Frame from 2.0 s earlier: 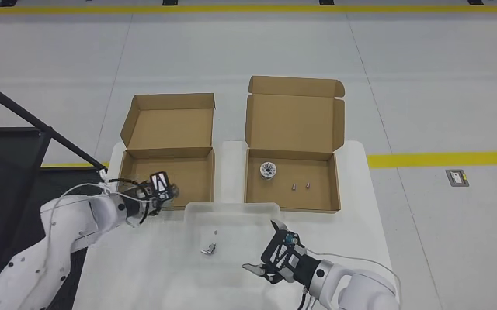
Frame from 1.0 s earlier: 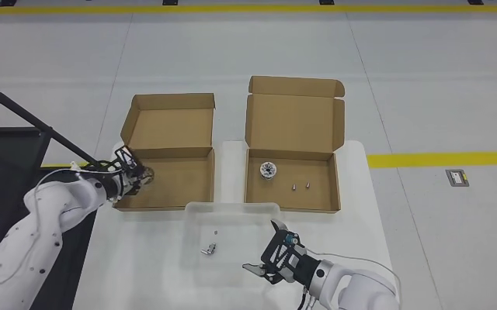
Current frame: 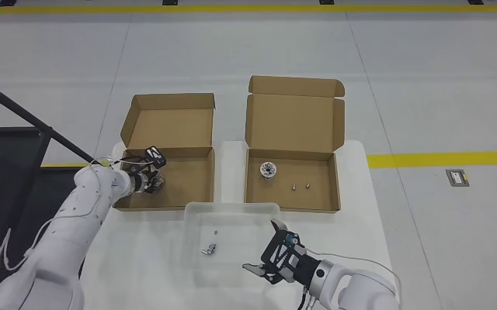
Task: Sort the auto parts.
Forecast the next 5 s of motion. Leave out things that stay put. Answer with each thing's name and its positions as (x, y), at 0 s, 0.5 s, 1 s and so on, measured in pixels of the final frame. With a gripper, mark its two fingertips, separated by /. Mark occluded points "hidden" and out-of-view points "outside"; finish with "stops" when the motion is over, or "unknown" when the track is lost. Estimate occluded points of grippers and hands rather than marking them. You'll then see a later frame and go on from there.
robot's left gripper: (156, 177)/(160, 182) (157, 176)/(166, 186) (158, 165)/(169, 181) (179, 164)/(186, 190) (202, 190)/(199, 226) (202, 203)/(192, 252) (207, 211)/(199, 261) (209, 216)/(218, 259) (204, 217)/(222, 254) (204, 230)/(226, 262) (205, 233)/(227, 258)

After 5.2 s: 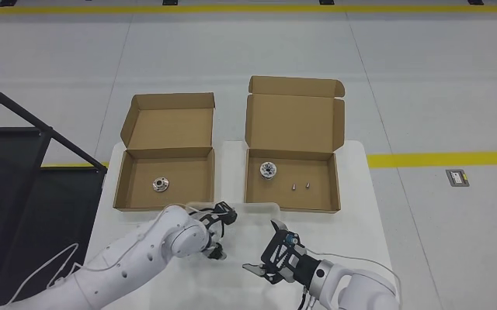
robot's left gripper: (206, 236)/(227, 260) (205, 237)/(222, 255) (208, 241)/(220, 252) (217, 237)/(218, 238) (196, 209)/(197, 209) (163, 182)/(164, 183) (167, 189)/(168, 189) (177, 178)/(178, 179) (183, 179)/(184, 179) (186, 179)/(190, 181) (174, 168)/(197, 179)

